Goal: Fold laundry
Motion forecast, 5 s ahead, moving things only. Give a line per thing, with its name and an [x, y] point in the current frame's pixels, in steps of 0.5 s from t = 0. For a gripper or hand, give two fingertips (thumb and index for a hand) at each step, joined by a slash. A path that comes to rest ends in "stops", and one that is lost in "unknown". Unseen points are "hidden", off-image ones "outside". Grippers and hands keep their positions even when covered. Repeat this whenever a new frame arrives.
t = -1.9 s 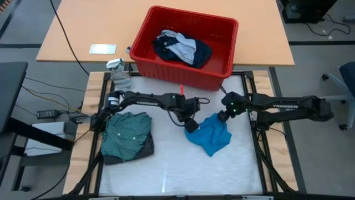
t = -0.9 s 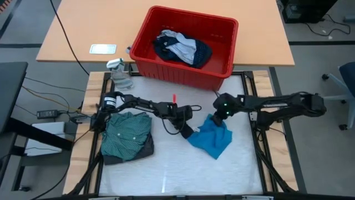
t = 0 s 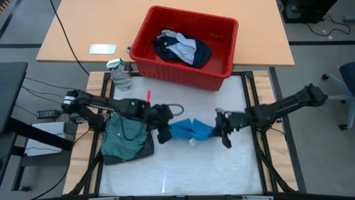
blue shorts: [190, 130] [194, 141] [197, 131] [203, 128] [207, 136] [204, 130] [196, 123] [195, 137] [192, 127] [186, 124] [190, 129]
robot's left gripper: [170, 127]/[170, 127] [171, 131]/[171, 131] [175, 123]/[177, 128] [184, 118]/[186, 125] [192, 130]/[190, 136] [189, 125]/[189, 126] [177, 134]/[177, 134] [177, 123]/[177, 123] [171, 112]/[173, 114] [167, 107]/[168, 110] [167, 105]/[168, 108]
robot's right gripper: [208, 136]/[208, 135] [204, 134]/[204, 134] [204, 121]/[204, 121] [209, 123]/[208, 123] [216, 124]/[216, 123] [217, 114]/[217, 113] [215, 120]/[215, 120] [211, 115]/[211, 114] [206, 109]/[209, 107] [187, 131]/[188, 129] [178, 149]/[179, 149]

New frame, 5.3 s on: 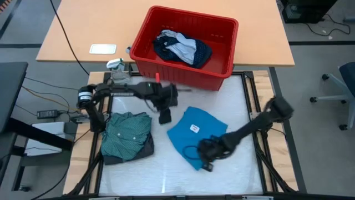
blue shorts: [197, 137] [200, 137] [201, 137] [199, 147] [199, 140] [197, 135] [196, 131] [196, 145] [197, 149] stops
robot's left gripper: [169, 113]/[170, 116] [179, 141]/[176, 146] [176, 137]/[173, 142] [174, 152]/[173, 152] [184, 126]/[184, 127] [185, 110]/[185, 112] [187, 108]/[188, 112] [180, 132]/[181, 135] [184, 136]/[186, 140] [191, 127]/[194, 132] [193, 129]/[194, 132]
robot's right gripper: [204, 157]/[204, 156] [212, 171]/[212, 164] [202, 173]/[203, 166] [211, 178]/[211, 178] [220, 137]/[220, 137] [218, 134]/[218, 133] [204, 127]/[207, 126] [204, 157]/[205, 156] [214, 145]/[219, 144] [209, 138]/[217, 139] [202, 132]/[208, 133]

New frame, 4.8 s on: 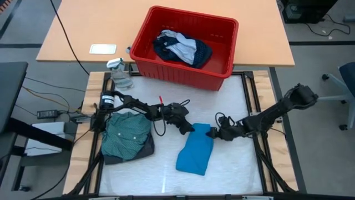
blue shorts: [196, 150] [194, 146] [189, 131] [187, 130] [183, 127] [178, 120] [172, 111] [169, 109] [184, 126] [184, 127] [184, 129]
robot's left gripper: [192, 128]/[195, 132] [193, 130]/[193, 131] [189, 111]/[189, 112] [182, 143]/[182, 144] [181, 130]/[181, 131] [176, 115]/[176, 116] [166, 106]/[167, 106] [159, 106]/[159, 106] [179, 121]/[179, 121] [172, 122]/[177, 125] [171, 124]/[179, 128]
robot's right gripper: [205, 133]/[212, 134] [200, 134]/[201, 134] [195, 117]/[195, 116] [195, 148]/[195, 147] [194, 136]/[194, 136] [188, 126]/[191, 124] [188, 124]/[192, 123] [188, 122]/[191, 121] [189, 130]/[192, 128] [194, 130]/[197, 128] [197, 127]/[201, 125]

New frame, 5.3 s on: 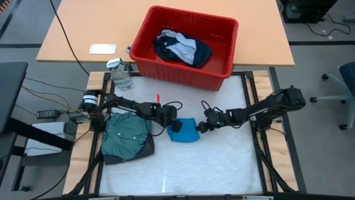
blue shorts: [184, 131] [184, 133] [174, 123] [143, 125] [128, 129] [124, 133] [125, 134] stops
robot's left gripper: [171, 125]/[179, 129] [181, 131]/[183, 132] [173, 120]/[174, 121] [136, 118]/[137, 119] [123, 132]/[124, 133] [113, 123]/[117, 129] [119, 120]/[124, 126] [126, 123]/[130, 130] [135, 114]/[138, 121] [154, 93]/[156, 99] [159, 49]/[164, 54]
robot's right gripper: [195, 129]/[200, 127] [187, 130]/[188, 130] [178, 119]/[178, 119] [144, 114]/[145, 114] [133, 130]/[134, 129] [135, 130]/[139, 126] [131, 127]/[134, 123] [132, 140]/[135, 136] [149, 105]/[152, 101] [185, 97]/[190, 93] [207, 65]/[211, 59]

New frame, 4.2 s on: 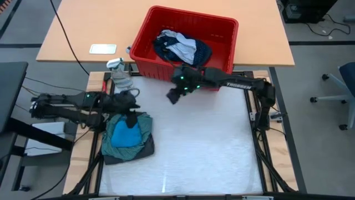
red plastic bin: [184, 47] [186, 45] [188, 43] [190, 42] [190, 42] [190, 42] [190, 43] [190, 43] [190, 43] [189, 43] [188, 39]
navy dotted shirt with pale lining: [182, 49] [183, 47] [183, 45] [184, 44] [184, 46] [184, 47] [187, 46] [201, 40] [212, 62] [214, 90] [210, 92]
human hand: outside outside outside [224, 162]/[232, 154] [210, 157]/[220, 149] [212, 158]/[220, 150] [220, 157]/[225, 152] [235, 174]/[240, 168] outside outside outside
robot's left gripper: [140, 108]/[143, 114] [161, 78]/[164, 84] [159, 46]/[164, 50] [164, 61]/[168, 65] [163, 63]/[167, 67] [164, 65]/[168, 69] [164, 56]/[168, 60] [162, 50]/[166, 55] [169, 54]/[173, 60] [181, 75]/[184, 81] [180, 82]/[183, 87]
robot's right gripper: [166, 97]/[170, 94] [196, 81]/[201, 77] [210, 52]/[214, 48] [198, 25]/[201, 23] [190, 37]/[194, 35] [192, 48]/[196, 45] [197, 40]/[197, 40] [207, 9]/[207, 8] [225, 57]/[225, 57] [227, 108]/[226, 107] [204, 111]/[203, 107]

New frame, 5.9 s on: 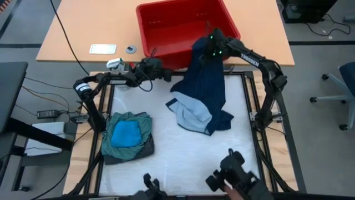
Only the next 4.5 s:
navy dotted shirt with pale lining: [202, 94] [202, 93] [200, 109] [198, 133] stops
human hand: [224, 187]/[232, 181] [223, 196]/[232, 189] outside outside outside outside outside outside outside outside
robot's left gripper: [171, 69]/[175, 71] [166, 63]/[169, 64] [175, 67]/[177, 69] [175, 107]/[179, 109] [170, 118]/[175, 121] [173, 123]/[175, 126] [171, 123]/[171, 123] [170, 126]/[170, 126] [165, 127]/[165, 127] [167, 124]/[167, 124]
robot's right gripper: [203, 57]/[207, 55] [201, 79]/[204, 77] [201, 116]/[203, 113] [202, 122]/[204, 119] [194, 107]/[196, 103] [200, 119]/[203, 116] [209, 130]/[210, 128] [193, 106]/[194, 102] [189, 104]/[190, 99] [200, 94]/[200, 94]

